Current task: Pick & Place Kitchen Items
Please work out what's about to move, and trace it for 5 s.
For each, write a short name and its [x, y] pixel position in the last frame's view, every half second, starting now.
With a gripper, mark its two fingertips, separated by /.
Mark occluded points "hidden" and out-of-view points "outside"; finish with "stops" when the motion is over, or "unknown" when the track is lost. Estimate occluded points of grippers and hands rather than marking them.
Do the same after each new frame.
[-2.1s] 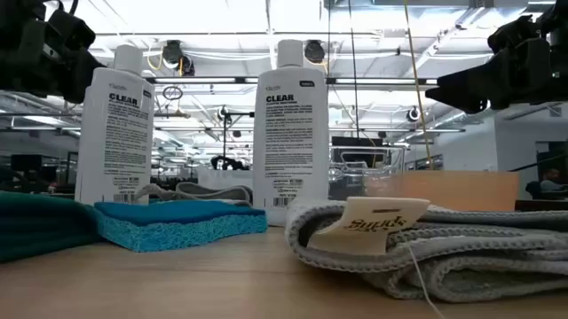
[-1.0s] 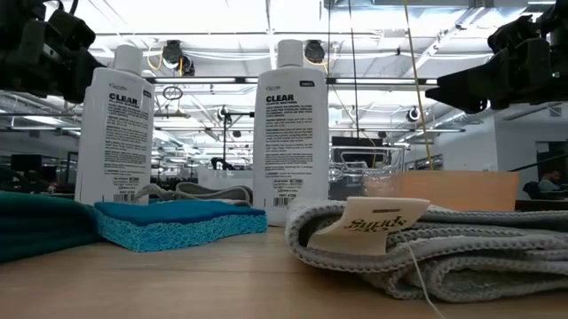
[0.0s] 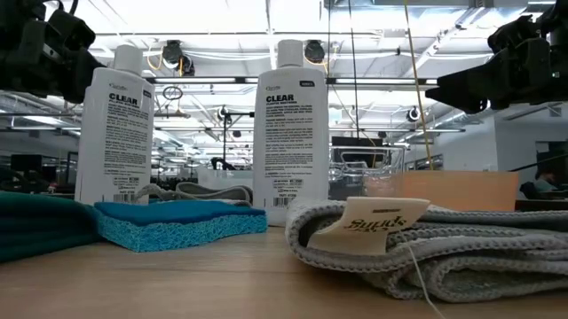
robot's right gripper: [442, 107]/[431, 114] [442, 107]/[431, 114] [442, 107]/[431, 114] [442, 107]/[431, 114] [442, 107]/[431, 114] [442, 107]/[431, 114] [442, 107]/[431, 114] [441, 103]/[430, 110] [440, 51]/[429, 77] [448, 48]/[431, 82] [463, 25]/[430, 62]

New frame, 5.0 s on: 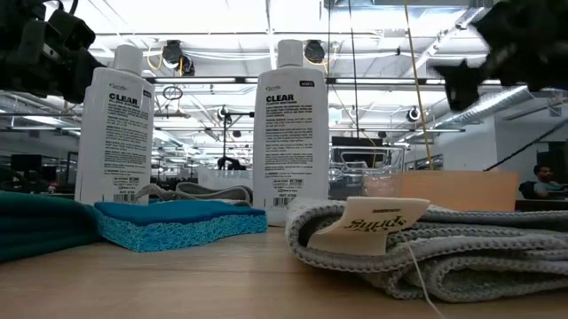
blue sponge: hidden hidden hidden hidden hidden [460, 161] [398, 90] [348, 63] [320, 54] [309, 56] [304, 53]
folded gray towel: [433, 248] [433, 248] [433, 248] [433, 248] [433, 247] [428, 237] stops
robot's left gripper: [146, 86]/[145, 85] [146, 86]/[145, 85] [146, 86]/[145, 85] [146, 86]/[145, 85] [146, 86]/[145, 85] [146, 86]/[145, 85] [147, 81]/[146, 80] [147, 37]/[146, 35] [164, 32]/[161, 18] [255, 23]/outside [301, 52]/[311, 36]
robot's right gripper: [463, 25]/[430, 62] [474, 104]/[433, 128] [510, 193]/[462, 203] [532, 223]/[487, 228] [508, 226]/[495, 227] [447, 130]/[447, 130] [407, 58]/[407, 58] [368, 52]/[368, 52] [341, 38]/[341, 38] [329, 53]/[329, 53] [329, 47]/[329, 47]

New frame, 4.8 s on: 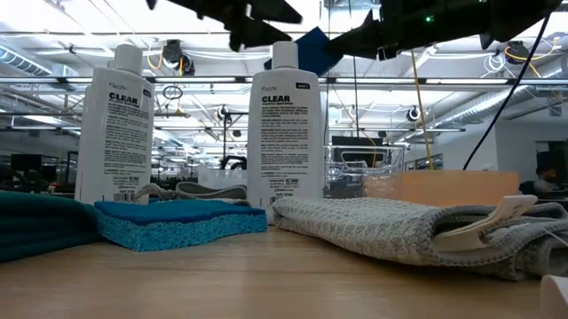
blue sponge: [304, 58] [304, 46] [300, 47] [263, 95] [242, 139] [239, 165] hidden hidden hidden hidden hidden
robot's left gripper: [295, 40]/[305, 22] [300, 53]/[310, 38] [299, 51]/[300, 50] [260, 95]/[261, 96] [250, 145]/[251, 145] [244, 165]/[245, 166] [231, 155]/[238, 164] [242, 94]/[251, 93] [233, 70]/[236, 57] stops
robot's right gripper: [328, 49]/[328, 49] [330, 31]/[330, 31] [330, 29]/[331, 29] [334, 38]/[336, 40] [334, 39]/[336, 40] [334, 39]/[336, 41] [334, 39]/[336, 41] [334, 40]/[336, 41] [343, 38]/[341, 43] outside/[504, 75] outside

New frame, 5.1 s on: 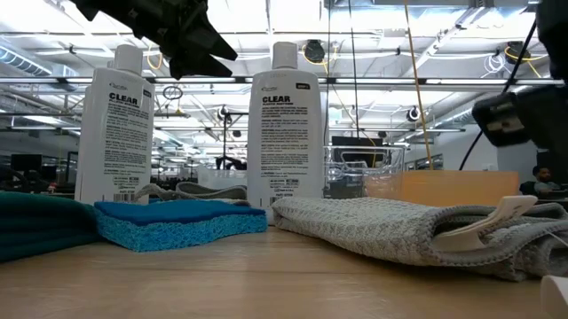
blue sponge: hidden hidden hidden [484, 209] [483, 212] [482, 215] [481, 216] [481, 216] [481, 216] [475, 214] [443, 178]
folded gray towel: [428, 237] [431, 230] [435, 225] [435, 227] [438, 229] [441, 231] stops
robot's left gripper: [234, 73]/[238, 57] [234, 69]/[237, 52] [234, 70]/[237, 51] [234, 70]/[238, 51] [233, 71]/[237, 53] [232, 73]/[236, 54] [232, 72]/[236, 54] [232, 71]/[236, 52] [232, 71]/[236, 52] [232, 71]/[236, 52] [246, 49]/[251, 26]
robot's right gripper: outside [516, 215]/[489, 208] [458, 135]/[449, 137] [530, 213]/[527, 213] outside [534, 211]/[534, 211] [452, 164]/[450, 164] [509, 197]/[467, 189] [513, 220]/[471, 211] [506, 222]/[479, 216] [452, 167]/[441, 165]

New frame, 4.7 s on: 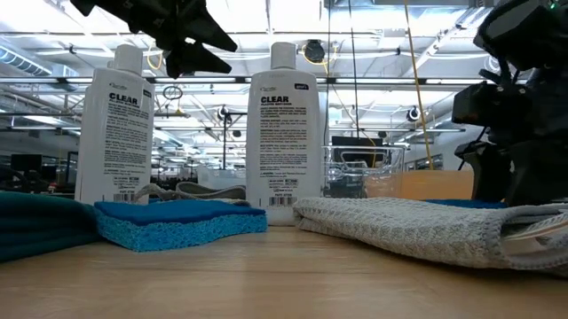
blue sponge: [470, 213] [424, 154] [378, 96] [342, 59] [324, 52] [294, 69] [255, 118] [234, 151] [232, 160] [234, 166] [234, 166]
robot's left gripper: [233, 69]/[238, 49] [263, 37]/[268, 12] [316, 42]/[324, 17] [341, 57]/[352, 33] [337, 52]/[338, 50] [284, 56]/[285, 56] [249, 117]/[249, 117] [233, 143]/[234, 143] [225, 149]/[234, 142] [231, 128]/[242, 116] [232, 98]/[241, 86]
robot's right gripper: [501, 219]/[479, 214] [410, 124]/[405, 121] [369, 75]/[368, 72] [366, 82]/[366, 80] [365, 79]/[365, 76] [369, 64]/[373, 59] stops

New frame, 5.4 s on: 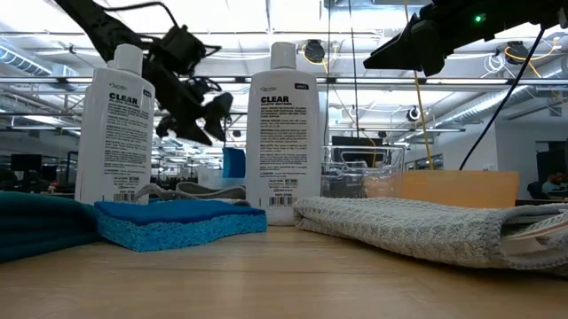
blue sponge: [234, 166] [235, 166] [245, 180] hidden hidden hidden hidden hidden hidden hidden hidden
robot's left gripper: [216, 144]/[228, 140] [230, 147]/[241, 141] [236, 143]/[247, 137] [224, 89]/[231, 79] [189, 55]/[192, 41] [149, 104]/[155, 94] [122, 179]/[129, 173] [107, 198]/[117, 200] [135, 193]/[144, 190] [125, 203]/[135, 206] [96, 191]/[114, 190]

